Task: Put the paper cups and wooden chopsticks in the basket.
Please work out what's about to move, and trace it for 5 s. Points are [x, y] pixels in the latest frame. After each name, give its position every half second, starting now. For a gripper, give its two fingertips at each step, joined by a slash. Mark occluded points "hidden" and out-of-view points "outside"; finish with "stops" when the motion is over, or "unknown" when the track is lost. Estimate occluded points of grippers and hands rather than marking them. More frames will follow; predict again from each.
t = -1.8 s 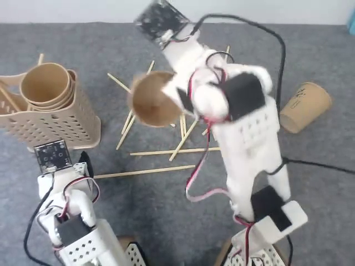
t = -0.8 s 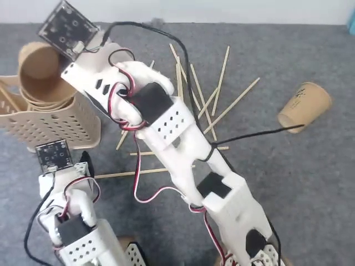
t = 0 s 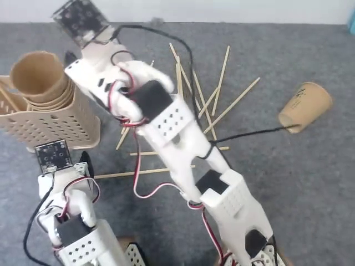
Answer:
brown paper cup: [39, 78] [44, 84] stops
brown paper cup: [306, 107] [306, 107] [306, 107] [306, 107] [302, 108] [281, 111] [263, 113] [256, 115] [257, 116] [249, 116] [204, 103]
left gripper: [65, 157]/[85, 151] [66, 157]/[85, 151] [67, 157]/[86, 151] [67, 158]/[83, 153] [68, 162]/[74, 160] [70, 162]/[75, 160] [70, 162]/[76, 160] [71, 160]/[77, 158] [70, 156]/[78, 153] stops
right gripper: [68, 52]/[89, 43] [156, 59]/[176, 53] [258, 76]/[279, 73] [330, 93]/[352, 97] [325, 100]/[342, 107] [300, 98]/[311, 101] [276, 98]/[283, 99] [269, 100]/[277, 101] [268, 106]/[280, 107] [266, 115]/[272, 114] [226, 95]/[232, 92]

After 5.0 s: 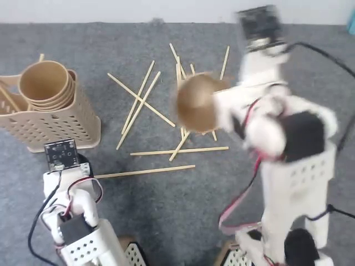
brown paper cup: [204, 103] [108, 95] [52, 65] [49, 74] [42, 81] stops
left gripper: [70, 156]/[78, 154] [70, 156]/[78, 154] [70, 156]/[78, 154] [70, 156]/[78, 154] [70, 156]/[78, 154] [72, 156]/[79, 154] [85, 156]/[92, 156] [94, 150]/[103, 151] [113, 154]/[121, 159] [134, 161]/[141, 170] [144, 163]/[149, 174]
right gripper: [226, 95]/[232, 92] [129, 74]/[134, 68] [67, 50]/[73, 45] [62, 60]/[67, 55] [62, 43]/[83, 34] [137, 84]/[152, 73] [241, 135]/[249, 131] [281, 154]/[287, 154] [285, 159]/[291, 159] [284, 163]/[290, 163] [284, 165]/[290, 165]

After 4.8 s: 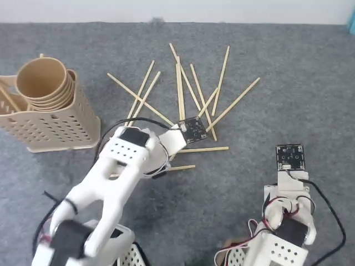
wooden chopstick: [144, 172] hidden hidden [75, 105] hidden [7, 95] [17, 102] hidden hidden hidden [18, 103]
left gripper: [148, 165]/[154, 177] [139, 160]/[143, 168] [130, 154]/[133, 158] [68, 117]/[71, 119] [0, 91]/[0, 92] [0, 84]/[0, 85] [0, 86]/[1, 81] [36, 86]/[63, 79] [88, 95]/[112, 94] [140, 104]/[161, 108] [183, 113]/[201, 122]

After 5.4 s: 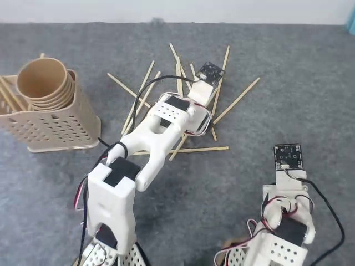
wooden chopstick: [231, 106] [222, 98] [208, 91] [197, 81] [133, 56] hidden [4, 91] [9, 95] [13, 99] [14, 101] [14, 103]
wooden chopstick: [194, 124] [193, 118] [187, 111] [176, 103] hidden hidden [6, 97] [10, 100] [13, 103] stops
left gripper: [189, 118]/[206, 130] [191, 112]/[198, 119] [188, 108]/[191, 111] [175, 100]/[178, 103] [118, 76]/[121, 78] [34, 77]/[35, 77] [0, 87]/[0, 86] [1, 91]/[3, 90] [1, 93]/[4, 89] [0, 94]/[3, 88] outside

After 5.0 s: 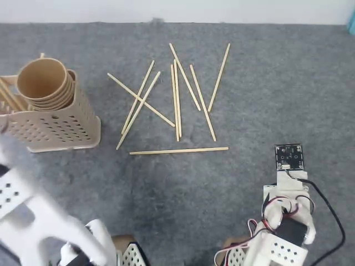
wooden chopstick: [139, 110] [139, 110] [139, 110] [139, 110] [139, 110] hidden hidden hidden hidden hidden [39, 172]
wooden chopstick: [141, 100] [141, 100] [141, 100] [141, 100] [141, 100] [141, 96] [141, 92] [141, 89] hidden hidden hidden
wooden chopstick: [179, 151] [179, 151] [179, 151] [179, 151] [179, 151] [182, 151] [185, 150] [189, 150] stops
left gripper: outside outside [123, 98]/[146, 99] [132, 105]/[153, 109] [133, 102]/[154, 105] [135, 98]/[150, 100] [136, 93]/[146, 95] [138, 89]/[142, 89] outside outside outside

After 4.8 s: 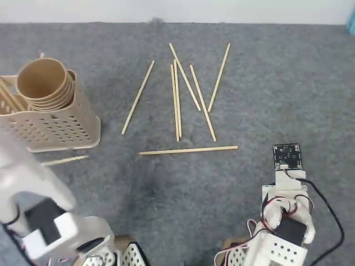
wooden chopstick: [41, 165] [37, 184] stops
wooden chopstick: hidden hidden hidden hidden [3, 99] [7, 100] [11, 103] stops
left gripper: outside outside outside outside outside [0, 88]/[0, 86] [0, 91]/[0, 88] outside [12, 150]/[35, 137] [19, 166]/[40, 153] [30, 193]/[49, 180]

